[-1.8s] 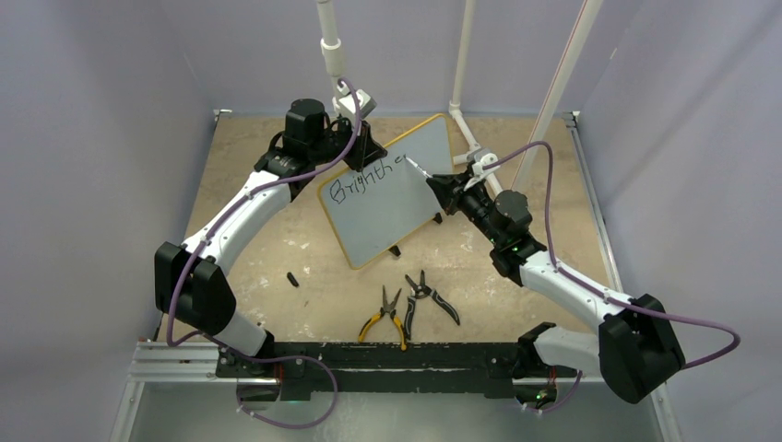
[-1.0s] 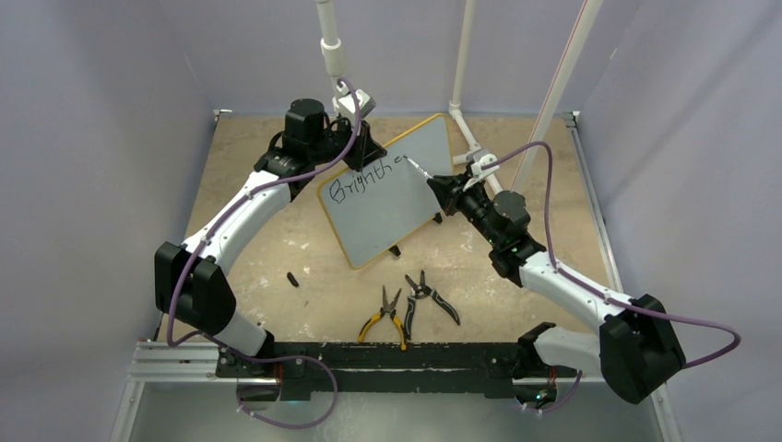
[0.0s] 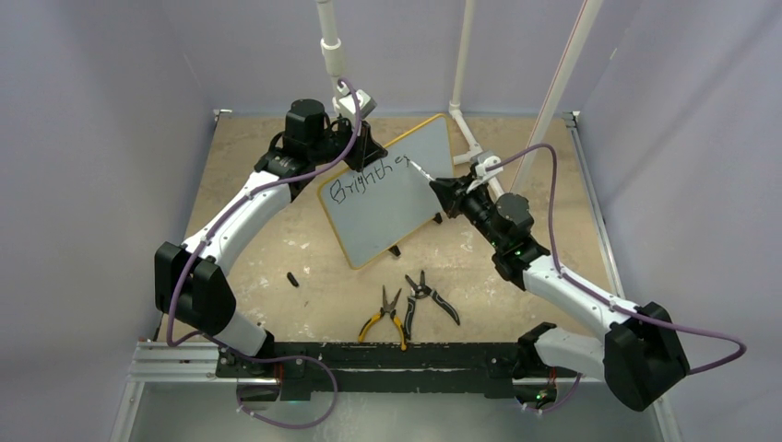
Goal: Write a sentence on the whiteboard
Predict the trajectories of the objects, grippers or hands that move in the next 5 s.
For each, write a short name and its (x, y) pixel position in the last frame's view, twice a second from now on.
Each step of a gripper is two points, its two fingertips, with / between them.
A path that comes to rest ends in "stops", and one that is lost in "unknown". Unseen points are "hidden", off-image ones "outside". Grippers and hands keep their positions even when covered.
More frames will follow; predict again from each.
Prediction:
white marker: (426, 175) (429, 169) (428, 168) (428, 170) (430, 173) (432, 174) (432, 176) (443, 173) (453, 169) (458, 170) (449, 180)
robot's left gripper: (385, 149)/(387, 151) (385, 149)/(387, 151) (385, 149)/(386, 151) (385, 149)/(387, 151) (385, 149)/(387, 151) (385, 149)/(387, 151) (385, 149)/(387, 151) (380, 141)/(395, 155) (404, 130)/(422, 146) (410, 142)/(419, 150) (408, 148)/(416, 157)
robot's right gripper: (432, 180)/(435, 179) (433, 173)/(436, 172) (433, 173)/(435, 172) (433, 174)/(435, 173) (435, 177)/(437, 176) (438, 176)/(440, 176) (434, 185)/(436, 184) (452, 181)/(454, 180) (461, 178)/(463, 177) (465, 180)/(467, 179) (456, 187)/(458, 186)

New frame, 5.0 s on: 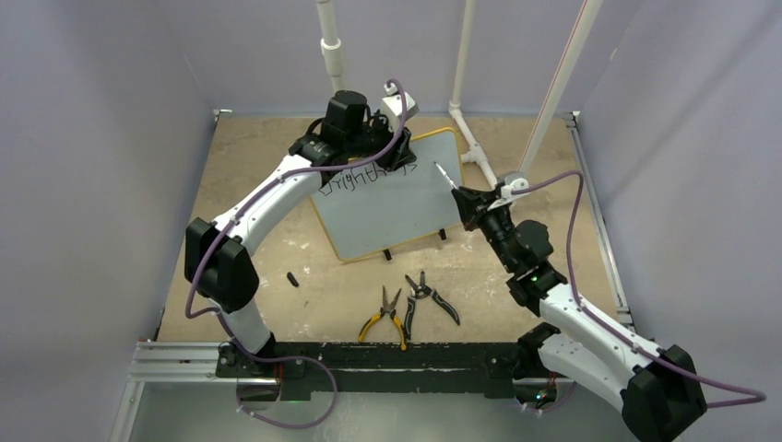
white marker: (448, 181) (447, 178) (447, 176) (446, 174) (445, 177) (444, 181) (444, 176) (443, 169) (443, 166) (449, 169) (446, 172)
robot's right gripper: (455, 187)/(457, 187) (453, 186)/(456, 185) (451, 179)/(454, 179) (452, 178)/(454, 178) (451, 184)/(454, 183) (449, 186)/(452, 186) (451, 186)/(453, 185) (450, 176)/(453, 175) (448, 172)/(450, 171) (455, 177)/(457, 176) (451, 180)/(454, 179)

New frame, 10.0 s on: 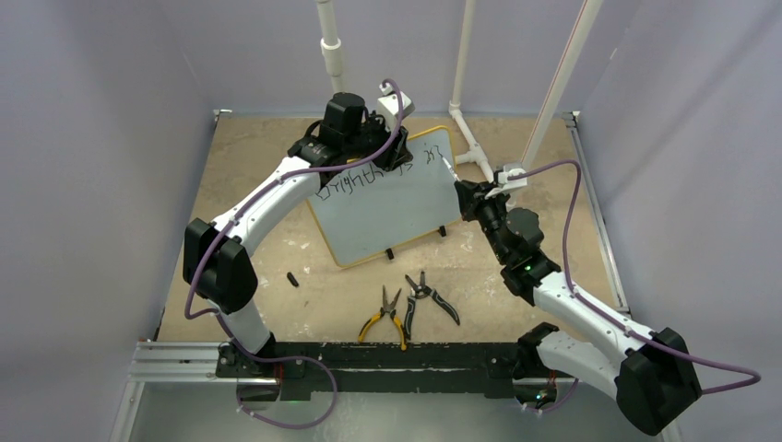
yellow-framed whiteboard: (389, 198) (389, 198) (390, 197) (393, 197) (395, 197) (396, 198) (396, 198) (396, 198) (396, 198) (398, 197) (404, 195)
white marker: (453, 173) (462, 173) (473, 172) (477, 172) (477, 172) (478, 172) (478, 172) (473, 173) stops
robot's left gripper: (404, 148)/(413, 157) (405, 147)/(413, 155) (407, 143)/(417, 149) (411, 140)/(422, 146) (415, 134)/(426, 138) (405, 135)/(424, 144) (359, 128)/(387, 141) (299, 171)/(334, 181) (318, 217)/(344, 221) (346, 219)/(370, 224) (353, 213)/(377, 216)
robot's right gripper: (458, 181)/(461, 180) (465, 181)/(467, 181) (476, 181)/(479, 181) (482, 181)/(484, 181) (483, 181)/(485, 181) (483, 181)/(485, 181) (482, 182)/(485, 181) (477, 182)/(480, 182) stops

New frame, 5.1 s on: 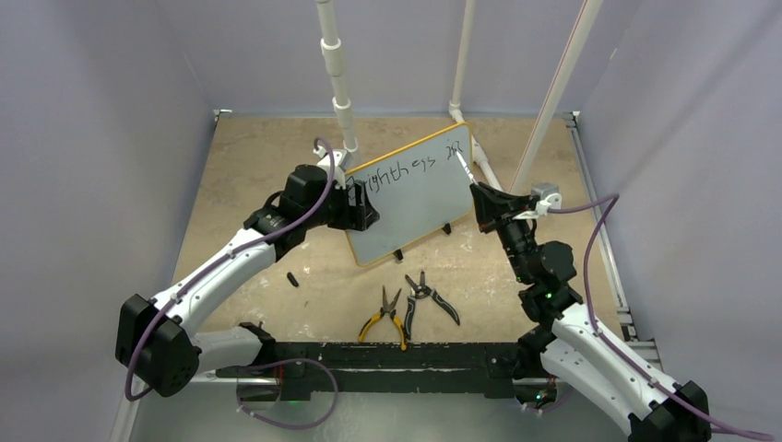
white marker: (469, 173) (450, 188) (422, 215) (403, 227) (387, 236) (382, 234) (377, 231) (376, 231) (382, 226) (378, 228) (378, 230)
robot's left gripper: (353, 211)/(378, 215) (326, 199)/(354, 208) (336, 208)/(354, 220) (343, 212)/(354, 220) (342, 213)/(347, 216) stops
robot's right gripper: (474, 183)/(477, 182) (458, 195)/(460, 194) (430, 219)/(431, 217) (412, 232)/(413, 230) (393, 241)/(394, 239) (386, 237)/(387, 235) (384, 234)/(386, 233) (384, 234)/(386, 232) (390, 228)/(391, 226) (384, 232)/(386, 230) (384, 234)/(386, 232)

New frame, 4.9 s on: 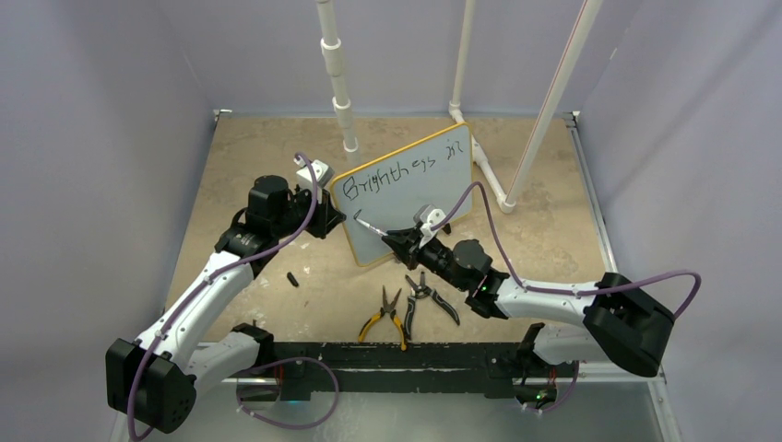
white marker: (376, 231) (382, 228) (388, 226) (387, 224) (385, 221) (386, 226) (388, 227) (388, 224) stops
robot's right gripper: (384, 234)/(386, 232) (387, 234)/(389, 232) (396, 232)/(397, 231) (393, 231)/(395, 229) (391, 225)/(393, 223) (394, 230)/(395, 228) (395, 232)/(397, 231) (396, 229)/(397, 227) stops

